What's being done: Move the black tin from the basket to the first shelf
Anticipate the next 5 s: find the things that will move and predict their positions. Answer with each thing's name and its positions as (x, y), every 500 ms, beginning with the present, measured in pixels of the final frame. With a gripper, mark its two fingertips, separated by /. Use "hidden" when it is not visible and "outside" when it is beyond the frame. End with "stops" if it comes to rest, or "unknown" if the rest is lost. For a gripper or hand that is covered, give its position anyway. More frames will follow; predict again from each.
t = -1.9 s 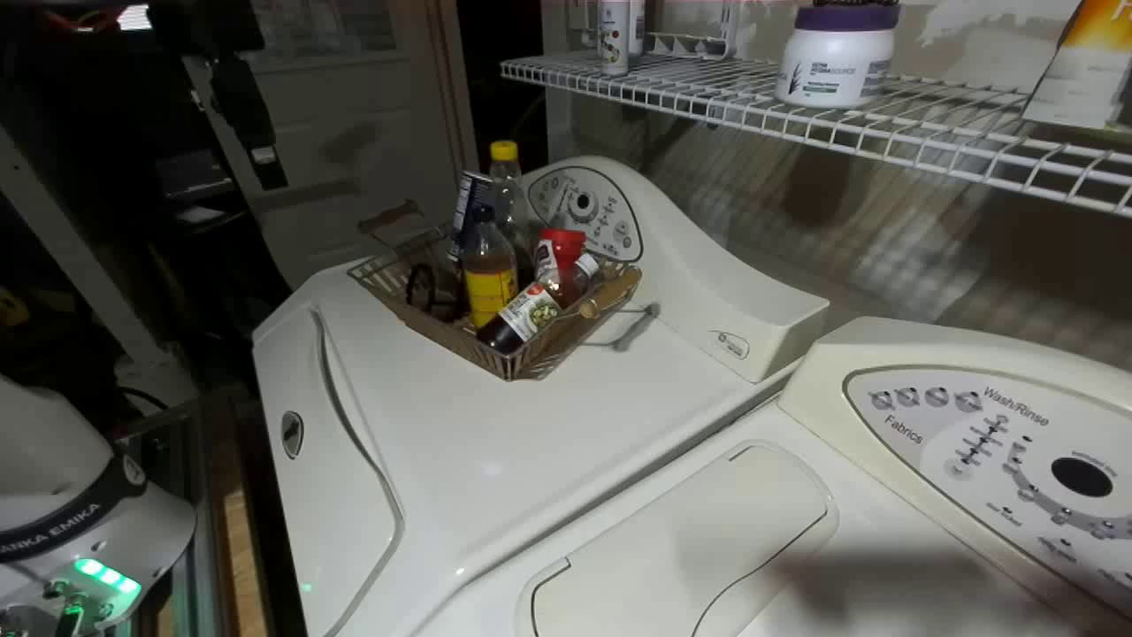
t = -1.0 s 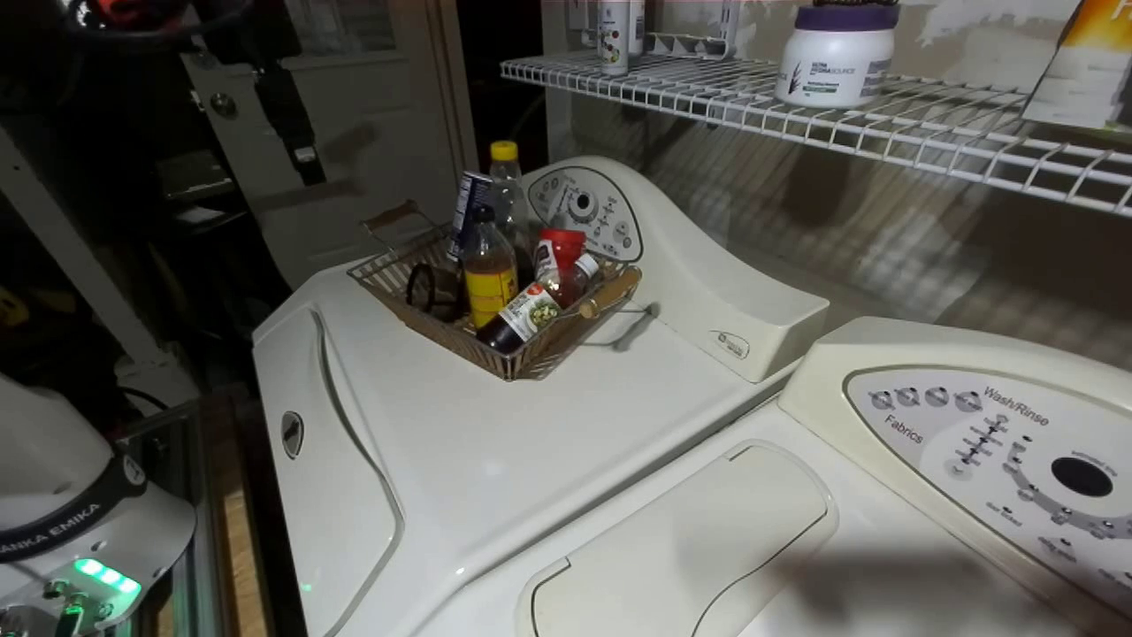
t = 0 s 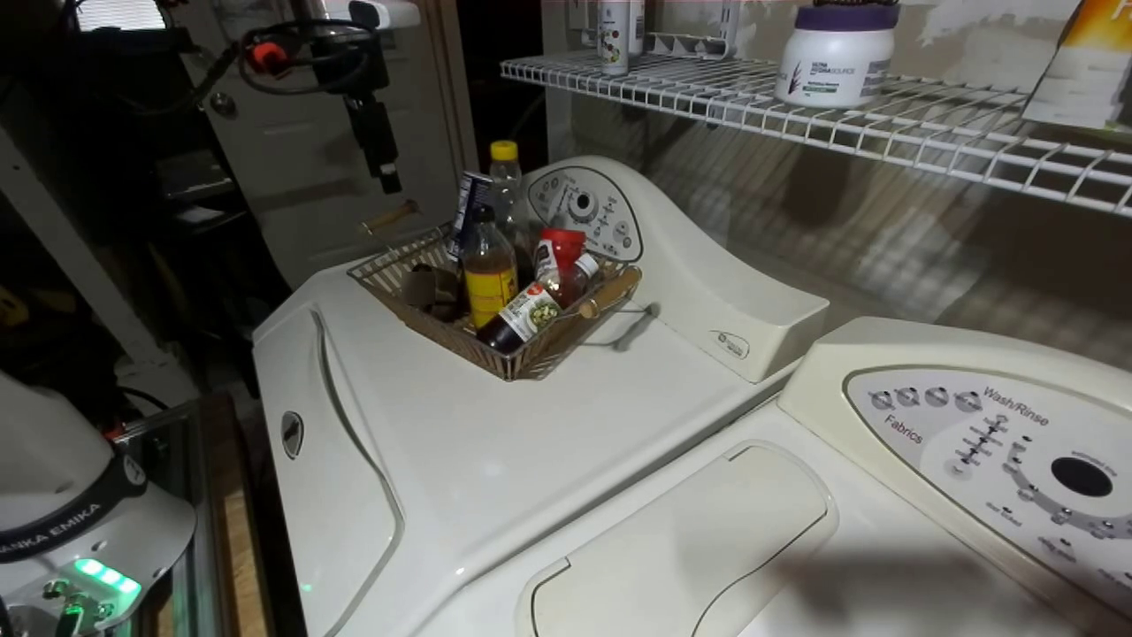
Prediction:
black tin: (455, 287) (455, 287) (455, 287) (455, 287) (455, 287) (455, 287) (456, 286) (457, 285) (459, 283) (443, 262) (431, 222)
dark sunglasses: (435, 292) (435, 292) (435, 292) (435, 292) (435, 292) (435, 292) (435, 292) (435, 292) (435, 292) (411, 275) (433, 288)
gripper: (394, 191)/(381, 177) (420, 199)/(415, 179) (436, 230)/(436, 207) (446, 248)/(448, 225) (453, 264)/(456, 239) (462, 270)/(466, 243) (467, 270)/(470, 249) (471, 270)/(475, 248) (474, 268)/(476, 254) (450, 250)/(452, 238) (431, 204)/(434, 195)

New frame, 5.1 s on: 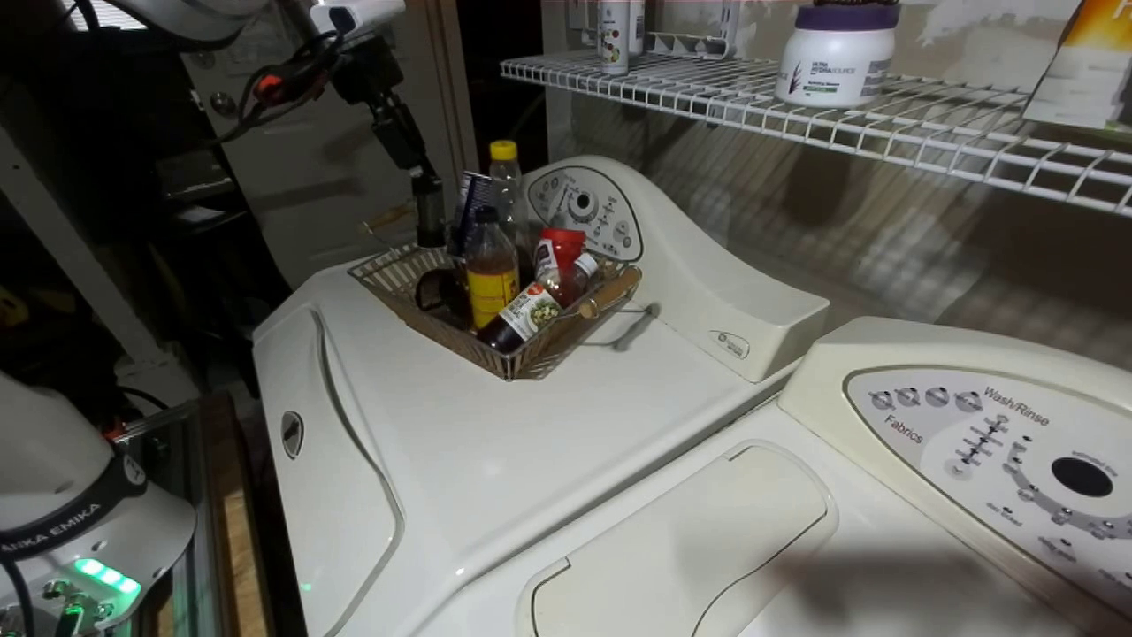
black tin: (428, 211) (426, 173) (450, 97) (479, 58) (481, 53) (503, 42) (548, 27) (594, 11) (622, 8) (634, 16) (646, 25)
gripper: (431, 191)/(433, 183) (424, 152)/(426, 145) (442, 56)/(443, 50) (469, 17)/(468, 12) (469, 18)/(468, 13) outside outside outside outside outside outside

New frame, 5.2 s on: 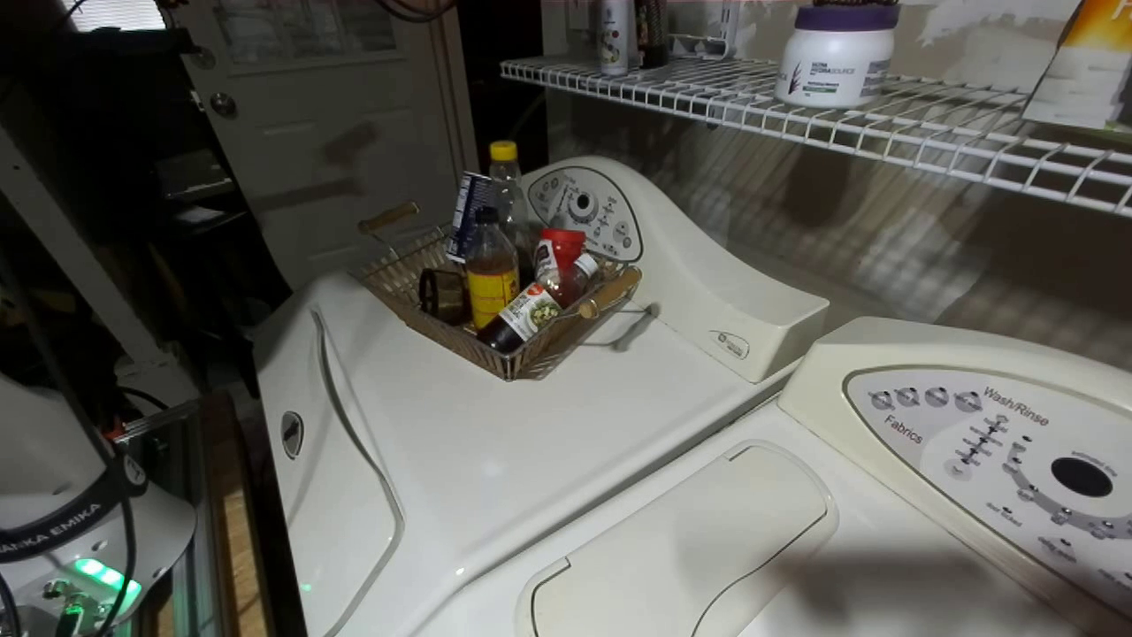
gripper: outside outside (666, 5)/(651, 3) (667, 6)/(650, 4) (670, 2)/outside outside outside outside outside outside outside

